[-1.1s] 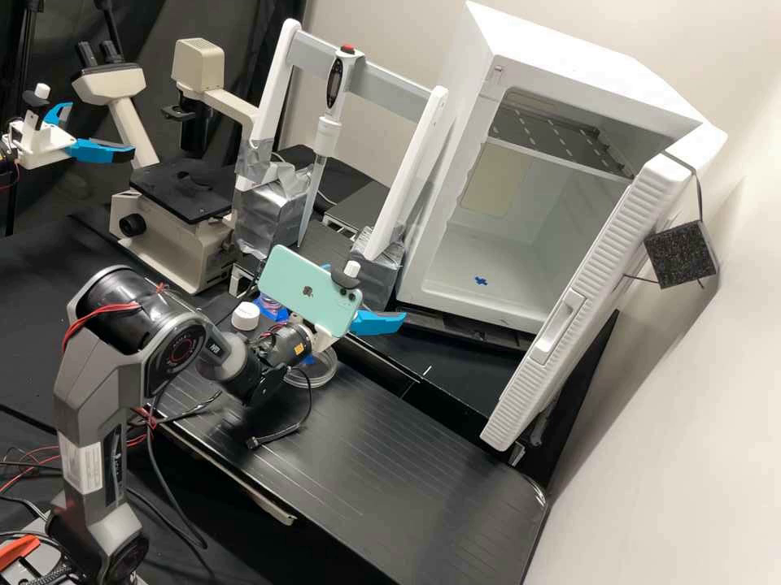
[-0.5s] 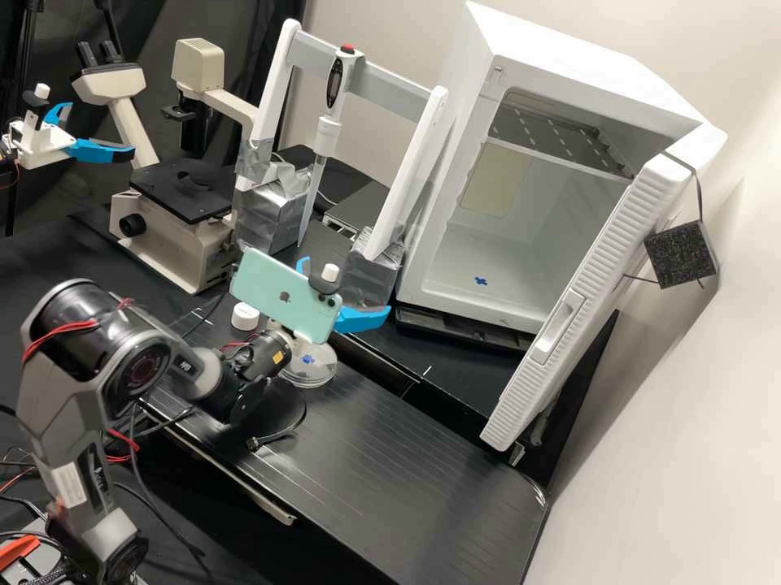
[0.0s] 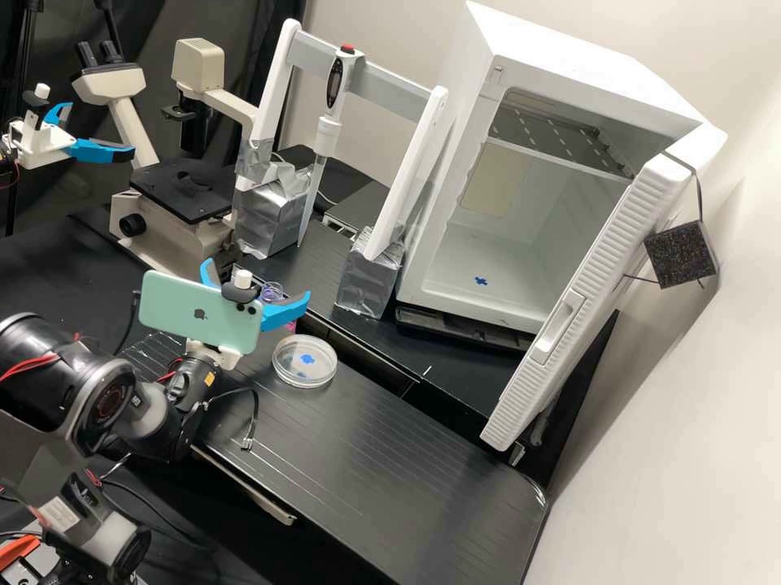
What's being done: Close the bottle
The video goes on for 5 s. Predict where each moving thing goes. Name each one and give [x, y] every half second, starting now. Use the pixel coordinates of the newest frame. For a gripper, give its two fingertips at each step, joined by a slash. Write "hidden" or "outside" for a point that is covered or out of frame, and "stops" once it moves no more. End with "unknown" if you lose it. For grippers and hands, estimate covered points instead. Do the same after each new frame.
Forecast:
white bottle cap: hidden [245, 316] [245, 316] [245, 316] [245, 316] [249, 312] [249, 312] [255, 291] [266, 264] [270, 268] [269, 276]
robot's right gripper: [311, 298]/[209, 263] [288, 311]/[186, 287] [265, 303]/[241, 296] [265, 303]/[241, 296] [263, 303]/[239, 295] [268, 305]/[245, 297] [268, 305]/[245, 297] [271, 288]/[247, 280] [281, 246]/[257, 238] [291, 262]/[268, 254] [286, 266]/[264, 259]

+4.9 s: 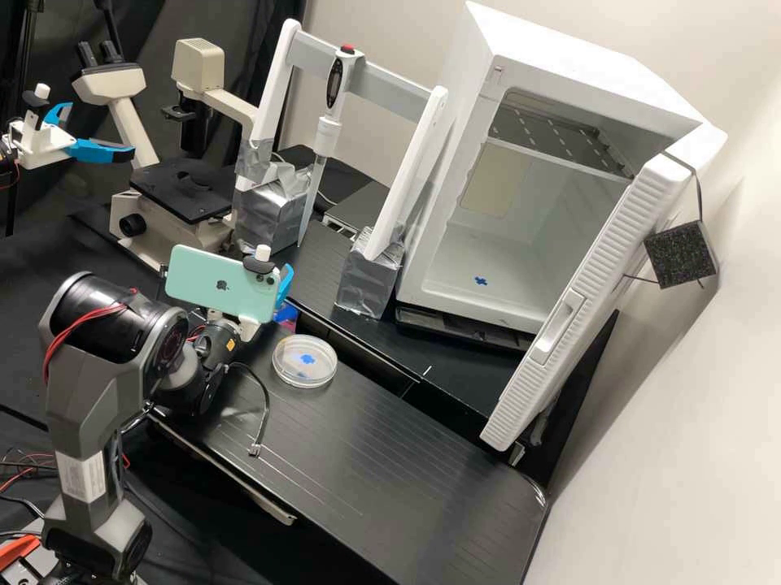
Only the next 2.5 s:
robot's right gripper: [286, 267]/[263, 259] [292, 273]/[269, 265] [285, 274]/[262, 266] [294, 272]/[272, 265] [291, 272]/[268, 264] [322, 291]/[228, 257]

